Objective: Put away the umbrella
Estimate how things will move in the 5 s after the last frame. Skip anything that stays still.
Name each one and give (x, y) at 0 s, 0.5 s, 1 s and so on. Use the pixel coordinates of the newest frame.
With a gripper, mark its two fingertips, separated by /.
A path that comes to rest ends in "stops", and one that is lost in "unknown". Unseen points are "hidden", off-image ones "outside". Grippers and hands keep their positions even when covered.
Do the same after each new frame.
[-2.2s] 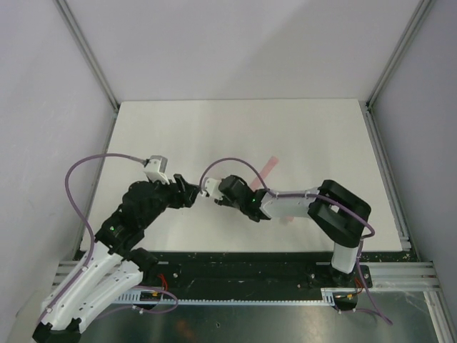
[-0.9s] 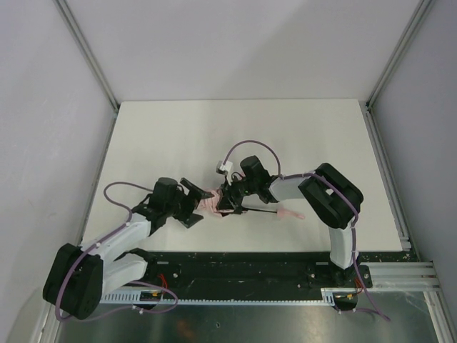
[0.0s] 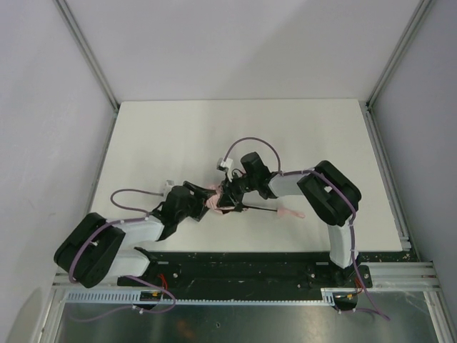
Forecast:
robot's left gripper: (208, 206)/(214, 192) (211, 201)/(213, 196) (199, 212)/(206, 194) (207, 213)/(214, 193) (219, 205)/(222, 193) (220, 197)/(221, 196) (222, 197)/(222, 195) (220, 197)/(221, 195) (207, 207)/(213, 187) (204, 212)/(212, 191) (214, 207)/(221, 189)
robot's right gripper: (218, 206)/(220, 201) (219, 204)/(222, 199) (221, 210)/(223, 205) (220, 211)/(223, 206) (224, 205)/(227, 201) (223, 205)/(230, 196) (220, 209)/(233, 192) (227, 199)/(229, 197) (219, 194)/(220, 193) (219, 197)/(219, 197) (225, 198)/(225, 197)

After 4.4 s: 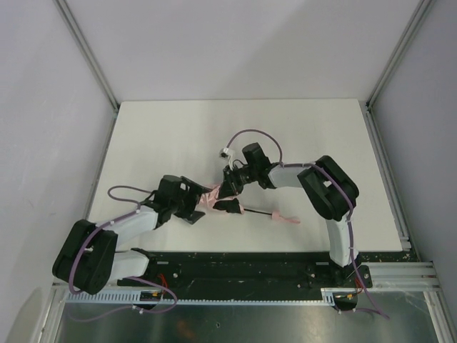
pink folding umbrella: (234, 204) (237, 205) (239, 207) (240, 207) (240, 208) (239, 207) (239, 207) (238, 210) stops
robot's left gripper: (204, 212)/(212, 191) (214, 207)/(221, 189) (218, 198)/(220, 195) (219, 198)/(221, 193) (219, 199)/(221, 193) (215, 196)/(218, 191) (216, 205)/(224, 185) (220, 201)/(223, 195) (220, 206)/(223, 200) (219, 210)/(224, 198) (223, 208)/(231, 192)
robot's right gripper: (219, 197)/(219, 196) (224, 198)/(224, 198) (226, 195)/(227, 195) (223, 200)/(233, 192) (221, 209)/(233, 193) (225, 199)/(227, 196) (222, 205)/(225, 203) (223, 205)/(226, 203) (222, 217)/(231, 205) (225, 212)/(231, 205) (225, 210)/(230, 202)

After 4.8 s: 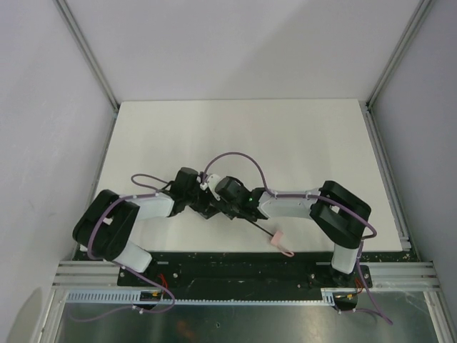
pink folding umbrella: (236, 212) (235, 213) (235, 216) (238, 202) (237, 188) (236, 177) (235, 166) (237, 171) (239, 188) (242, 204) (244, 209)
robot's left gripper: (221, 210)/(229, 190) (224, 205)/(228, 198) (219, 201)/(223, 195) (227, 180)/(230, 174) (230, 165)/(231, 161) (231, 147)/(230, 143) (229, 140)/(228, 136) (230, 136)/(228, 133) (232, 144)/(230, 140) (234, 187)/(238, 181) (233, 194)/(239, 188)
robot's right gripper: (225, 209)/(231, 202) (225, 213)/(230, 205) (219, 201)/(239, 187) (250, 169)/(271, 171) (258, 186)/(268, 197) (235, 194)/(237, 207) (228, 199)/(232, 215) (227, 200)/(228, 214) (225, 192)/(225, 192) (231, 157)/(231, 157) (228, 176)/(228, 176)

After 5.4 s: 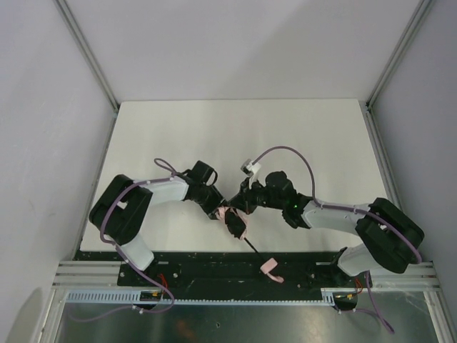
pink folding umbrella: (240, 231) (242, 224) (240, 225) (239, 221) (238, 219) (234, 216) (235, 211) (236, 205) stops
robot's left gripper: (226, 218)/(232, 211) (227, 214)/(232, 207) (227, 214)/(232, 207) (226, 214)/(231, 207) (222, 212)/(226, 204) (209, 212)/(219, 194) (204, 200)/(213, 188) (212, 203)/(221, 191) (213, 194)/(218, 182) (214, 189)/(221, 177) (218, 186)/(226, 175)
robot's right gripper: (227, 202)/(227, 202) (223, 181)/(223, 181) (224, 215)/(238, 196) (221, 217)/(232, 202) (221, 211)/(225, 206) (221, 210)/(225, 205) (225, 207)/(229, 203) (222, 199)/(227, 196) stops

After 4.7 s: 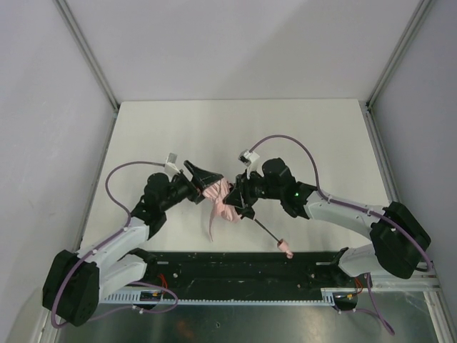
pink folding umbrella: (233, 206) (232, 208) (232, 207) (234, 186) (235, 165) (237, 144) (241, 148) (246, 154) (250, 176) (248, 195) (246, 200)
robot's left gripper: (215, 187)/(222, 175) (222, 188)/(230, 175) (224, 181)/(227, 175) (224, 167)/(226, 162) (217, 133)/(216, 131) (217, 114)/(213, 113) (221, 115)/(217, 114) (225, 117)/(221, 116) (242, 154)/(237, 151) (235, 174)/(235, 169) (225, 179)/(227, 173)
robot's right gripper: (225, 200)/(229, 196) (219, 199)/(224, 194) (218, 196)/(227, 190) (245, 163)/(260, 161) (279, 156)/(287, 171) (239, 167)/(240, 185) (229, 165)/(225, 183) (224, 170)/(224, 170) (238, 153)/(238, 153) (245, 156)/(245, 156) (238, 168)/(238, 168)

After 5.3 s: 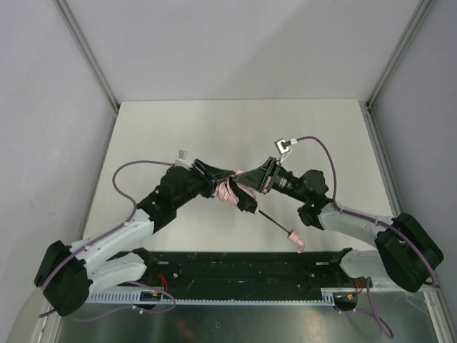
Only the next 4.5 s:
pink folding umbrella: (247, 202) (242, 220) (235, 226) (234, 219) (232, 220) (229, 220) (227, 219) (226, 216) (223, 211) (221, 206)
robot's left gripper: (229, 180)/(232, 173) (227, 201)/(232, 194) (221, 209)/(227, 202) (225, 199)/(230, 192) (222, 205)/(226, 197) (220, 204)/(223, 195) (217, 203)/(221, 195) (213, 202)/(217, 194) (210, 197)/(215, 189) (209, 193)/(214, 185)
robot's right gripper: (233, 176)/(233, 176) (226, 203)/(226, 203) (221, 211)/(221, 211) (220, 204)/(220, 204) (212, 207)/(212, 207) (207, 206)/(207, 206) (203, 208)/(203, 208) stops

